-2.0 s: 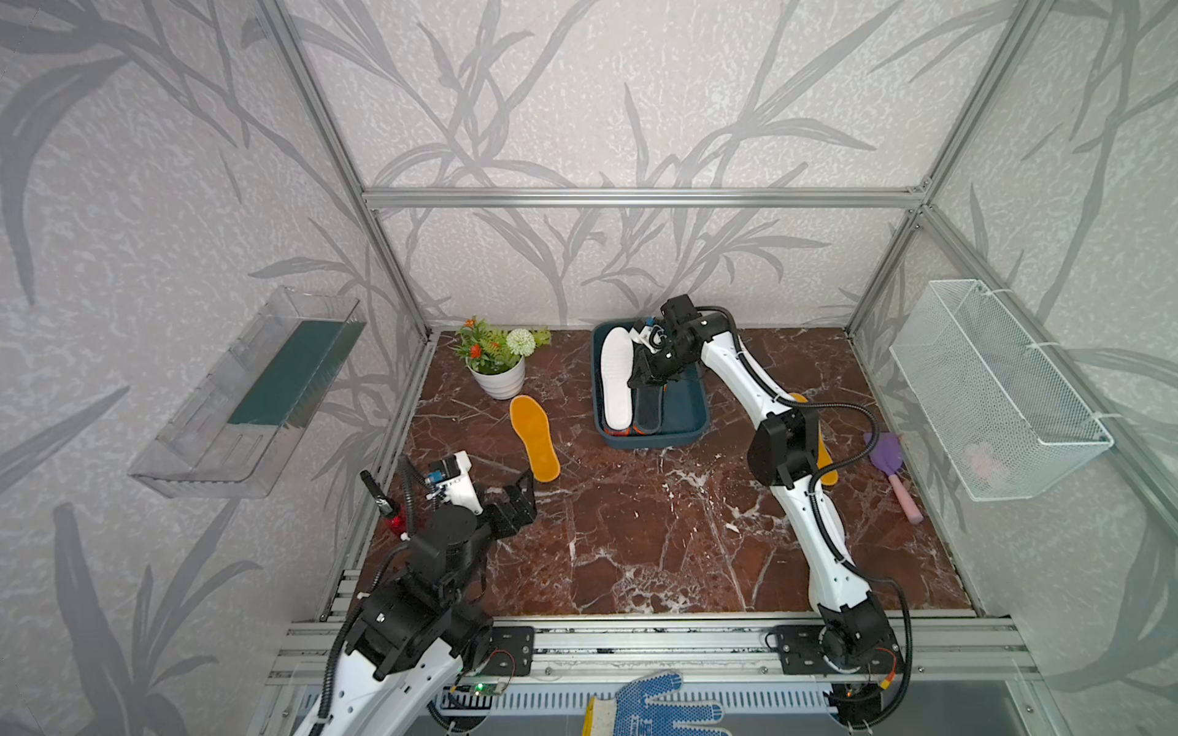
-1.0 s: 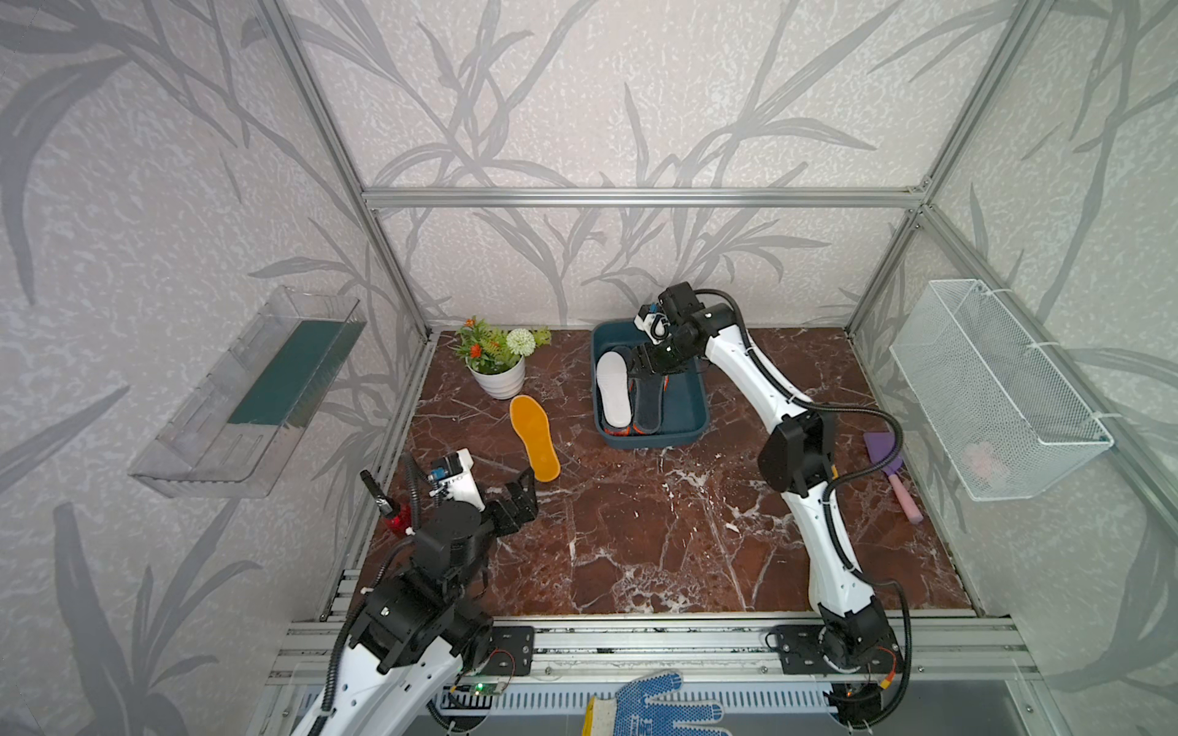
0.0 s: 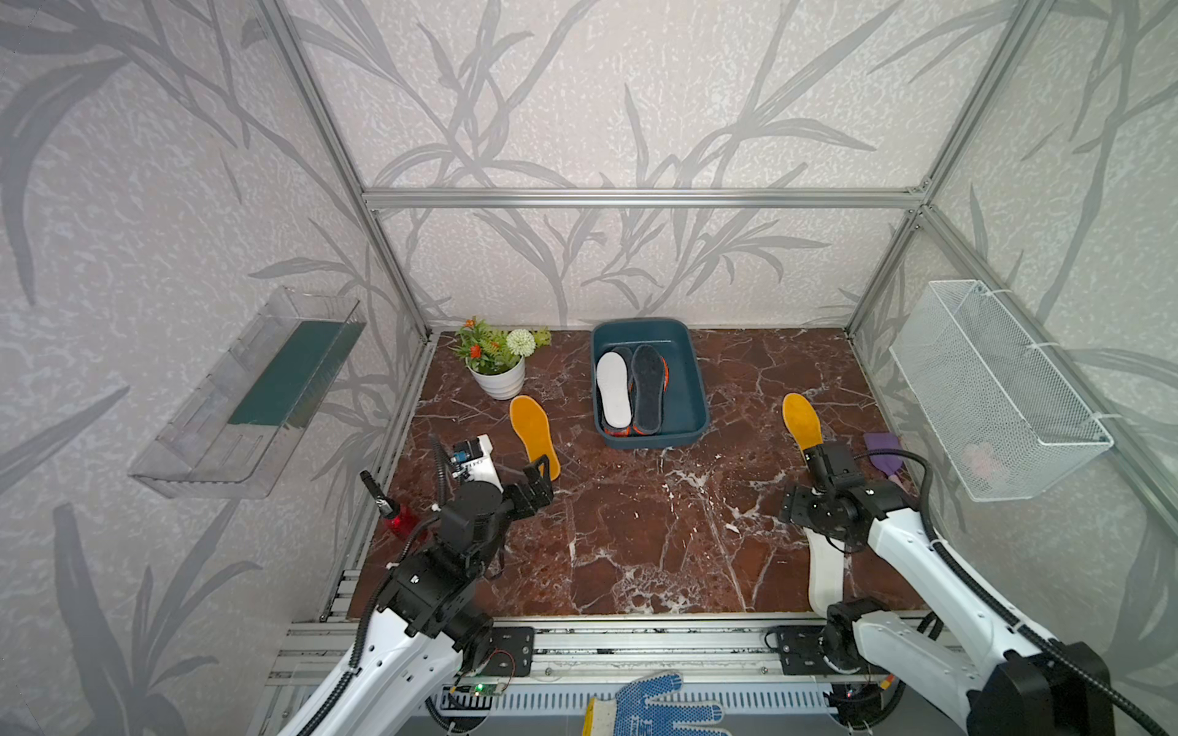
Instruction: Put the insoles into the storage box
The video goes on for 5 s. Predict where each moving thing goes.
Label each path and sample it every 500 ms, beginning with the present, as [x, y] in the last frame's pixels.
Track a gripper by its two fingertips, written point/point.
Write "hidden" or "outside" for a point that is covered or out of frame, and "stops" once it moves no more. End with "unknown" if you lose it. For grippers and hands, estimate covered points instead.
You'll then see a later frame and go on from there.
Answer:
white insole: [825, 550] [824, 550] [818, 548] [782, 528] [781, 528] [779, 524] [761, 506] [744, 488] [684, 470] [649, 463] [640, 457]
robot's left gripper: [502, 471]/[547, 458] [501, 475]/[545, 462] [502, 475]/[546, 463] [504, 475]/[548, 463] [508, 475]/[552, 463] [508, 474]/[552, 463] [509, 474]/[553, 462] [550, 467]/[579, 460] [613, 460]/[628, 459] [631, 457]/[642, 457] [639, 449]/[640, 449]
robot's right gripper: [785, 508]/[830, 523] [797, 524]/[823, 537] [783, 533]/[808, 546] [753, 505]/[773, 509] [792, 511]/[811, 517] [782, 521]/[796, 526] [780, 521]/[783, 521] [762, 485]/[764, 485] [698, 462]/[700, 462] [662, 458]/[664, 458] [655, 457]/[671, 458]

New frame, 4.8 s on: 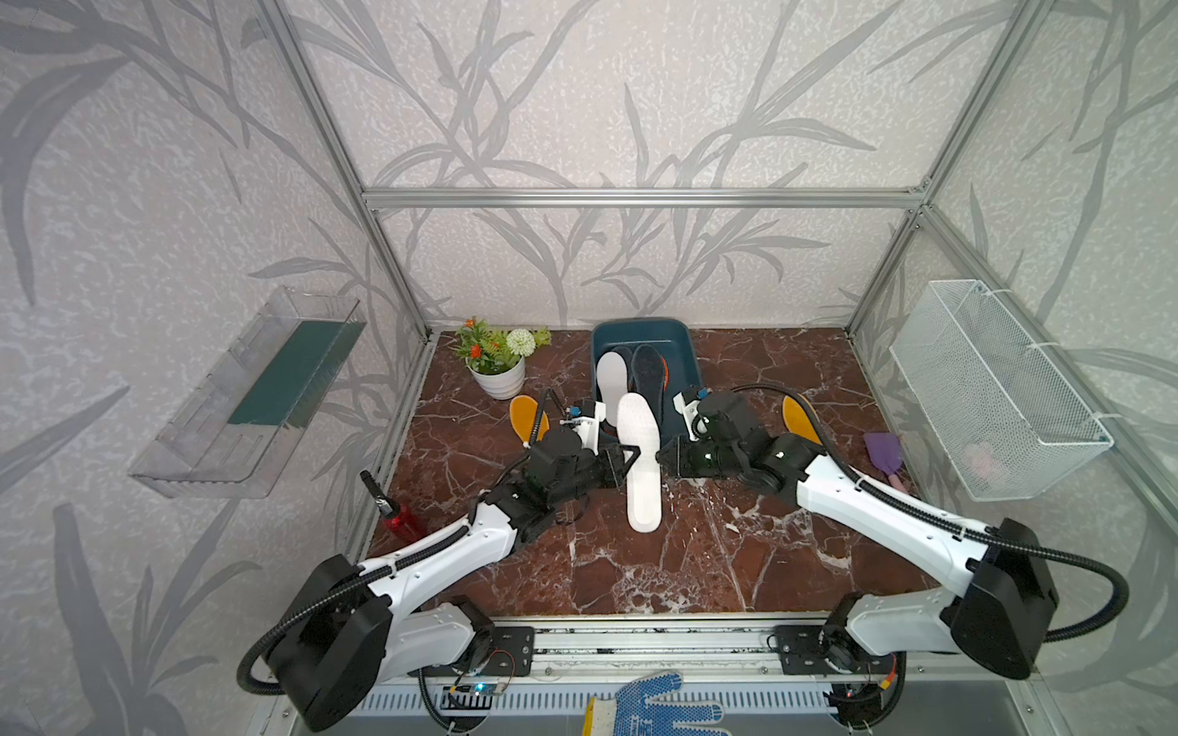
white insole: [640, 460] [640, 453] [641, 454] [644, 452] [653, 443] [671, 400] [655, 375] [646, 376] [646, 382] stops
robot's left gripper: [639, 451]/[640, 451] [637, 443]/[638, 443] [640, 445]/[641, 445] [642, 443]/[643, 443] [614, 436]/[648, 438] [519, 452]/[566, 444] [480, 484]/[526, 469] stops
robot's right gripper: [655, 457]/[658, 458] [685, 451]/[702, 454] [665, 459]/[672, 460] [650, 463]/[652, 463] [657, 458]/[659, 458] [687, 411]/[688, 411] [662, 376]/[663, 377] [656, 379]/[657, 379] [654, 386]/[655, 387] [646, 380]/[672, 385] [715, 379]/[756, 379]

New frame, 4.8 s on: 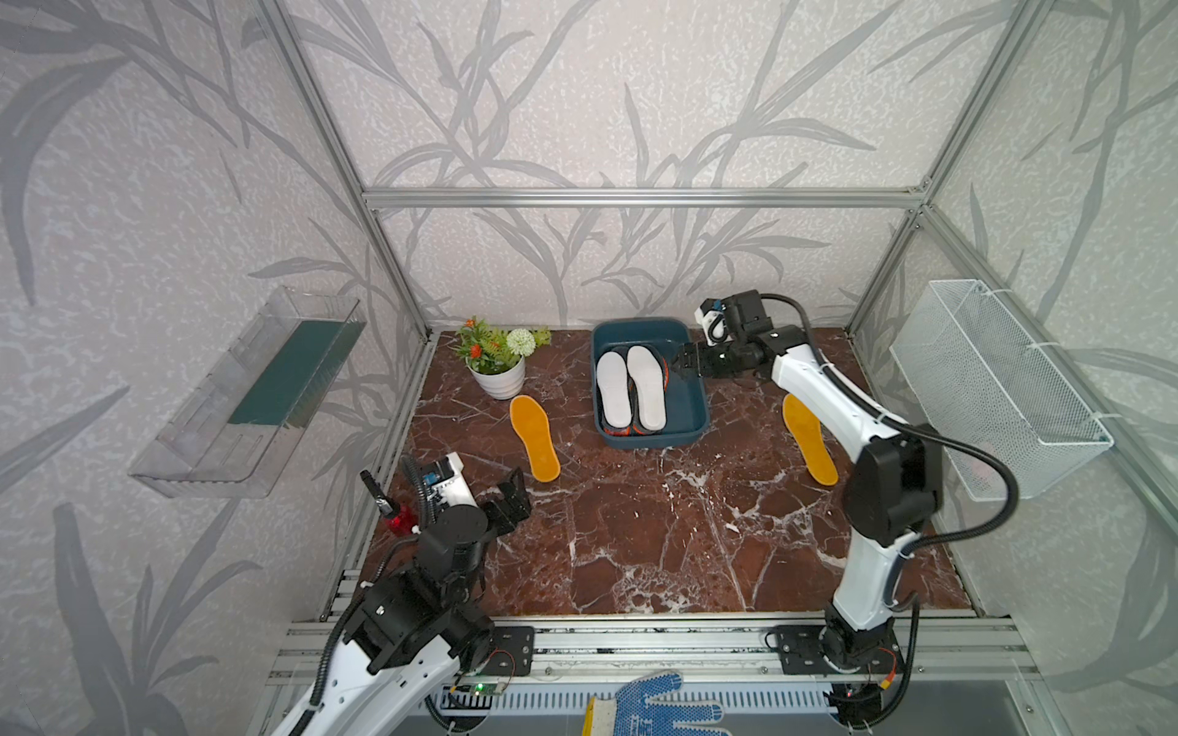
orange insole: [808, 436] [808, 436] [808, 436] [808, 436] [808, 430] [780, 426] [749, 424] [720, 422] [676, 426] [642, 423] [625, 421]
robot's left gripper: [475, 487]/[521, 470] [477, 485]/[523, 468] [481, 490]/[526, 474] [486, 486]/[532, 471] [487, 484]/[532, 470] [486, 484]/[531, 469] [503, 472]/[547, 458] [561, 453]/[594, 443] [598, 439]/[623, 429] [612, 434]/[631, 424] [621, 414]/[622, 414]
robot's right gripper: [672, 366]/[707, 366] [783, 456]/[826, 469] [824, 451]/[849, 467] [819, 451]/[838, 462] [818, 448]/[824, 452] [790, 444]/[792, 445] [768, 411]/[771, 412] [735, 423]/[738, 424] [690, 432]/[693, 433] [654, 431]/[657, 431] [637, 445]/[643, 444]

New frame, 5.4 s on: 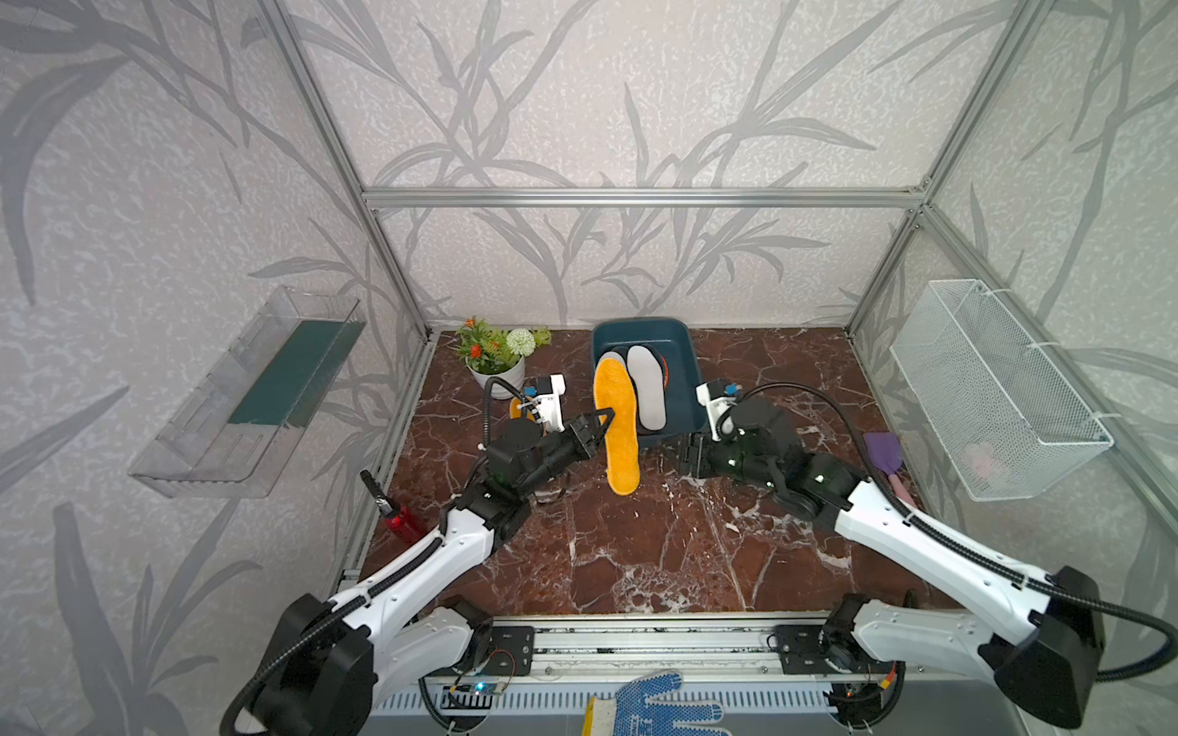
orange insole: [617, 421] [622, 432] [624, 436] [620, 436] [655, 394] [623, 369] [607, 371] [610, 380] [612, 371] [613, 385] [618, 392]
robot's left gripper: [613, 412]/[613, 412] [618, 423]/[618, 424] [619, 427]/[620, 427] [609, 428]/[621, 431] [519, 432]/[565, 422] [467, 475]/[516, 456] [461, 482]/[511, 462] stops
robot's right gripper: [659, 443]/[685, 442] [662, 434]/[672, 431] [631, 440]/[637, 438] [626, 438]/[627, 438] [656, 399]/[657, 399] [620, 368]/[622, 368] [607, 366]/[608, 367] [613, 378]/[615, 378] [615, 362]/[616, 362] [616, 380]/[618, 381] [606, 380]/[635, 382]

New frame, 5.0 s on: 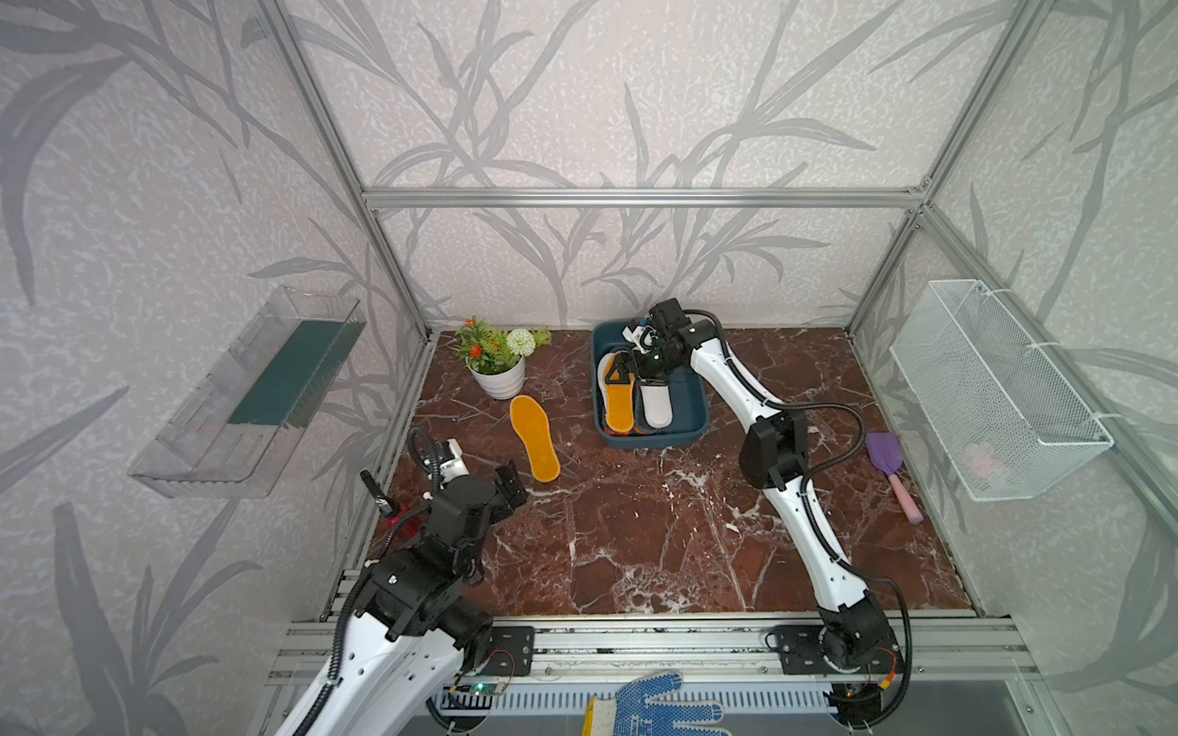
robot's left gripper: [465, 485]/[513, 463] [468, 488]/[514, 465] [482, 492]/[524, 470] [504, 460]/[524, 449] [516, 453]/[533, 443] [522, 452]/[532, 446] [525, 462]/[526, 461] [527, 446]/[528, 445] [512, 459]/[527, 451] stops
robot's right gripper: [606, 380]/[635, 382] [616, 356]/[652, 349] [666, 437]/[705, 423] [680, 436]/[720, 425] [698, 443]/[740, 433] [700, 445]/[743, 434] [708, 444]/[752, 432] [701, 449]/[744, 438] stops

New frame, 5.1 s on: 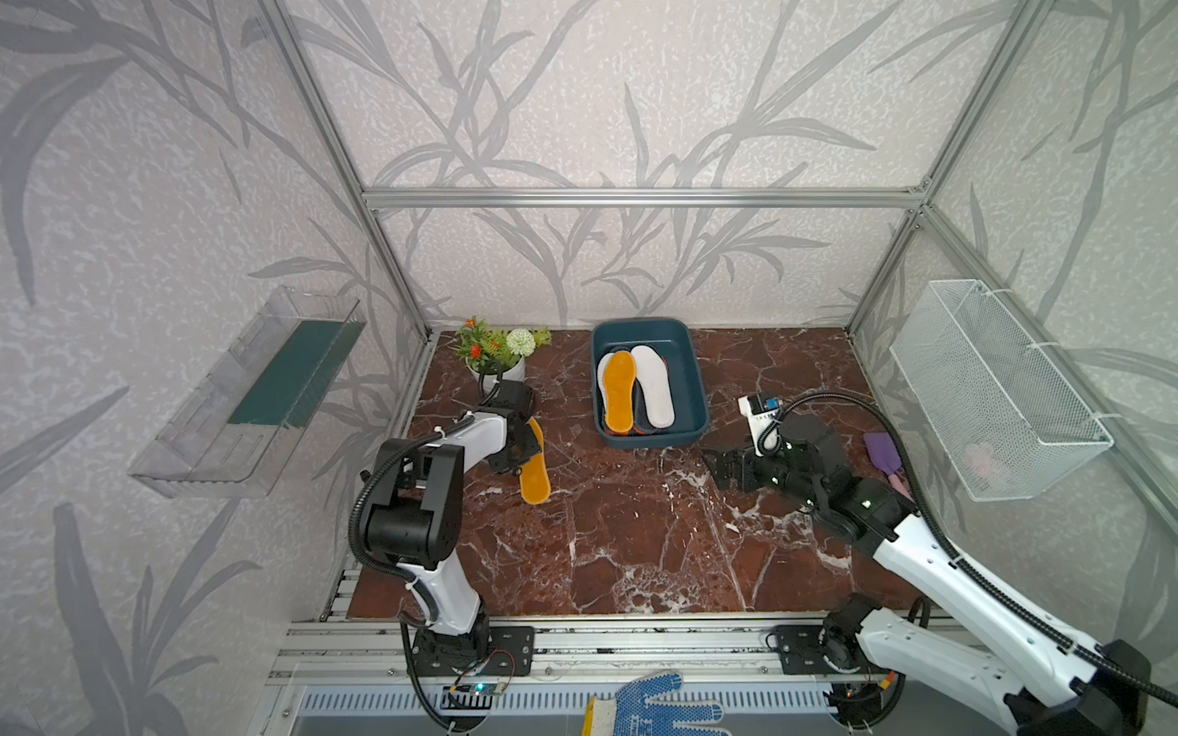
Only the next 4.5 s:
orange insole: [530, 458] [528, 467] [530, 467] [530, 467] [530, 467] [533, 467] [554, 476] stops
robot's left gripper: [518, 460]/[519, 459] [516, 462]/[516, 461] [519, 455]/[526, 451] [508, 463]/[527, 454] [505, 471]/[525, 462] [517, 464]/[518, 464] [542, 474]/[542, 474] [550, 456]/[550, 456] [535, 475]/[562, 464] [539, 480]/[561, 473]
robot's right gripper: [702, 451]/[745, 439] [700, 452]/[742, 440] [674, 463]/[707, 453] [675, 459]/[708, 449] [679, 458]/[713, 448] [680, 456]/[715, 445] [678, 457]/[709, 448] [665, 465]/[689, 460] stops

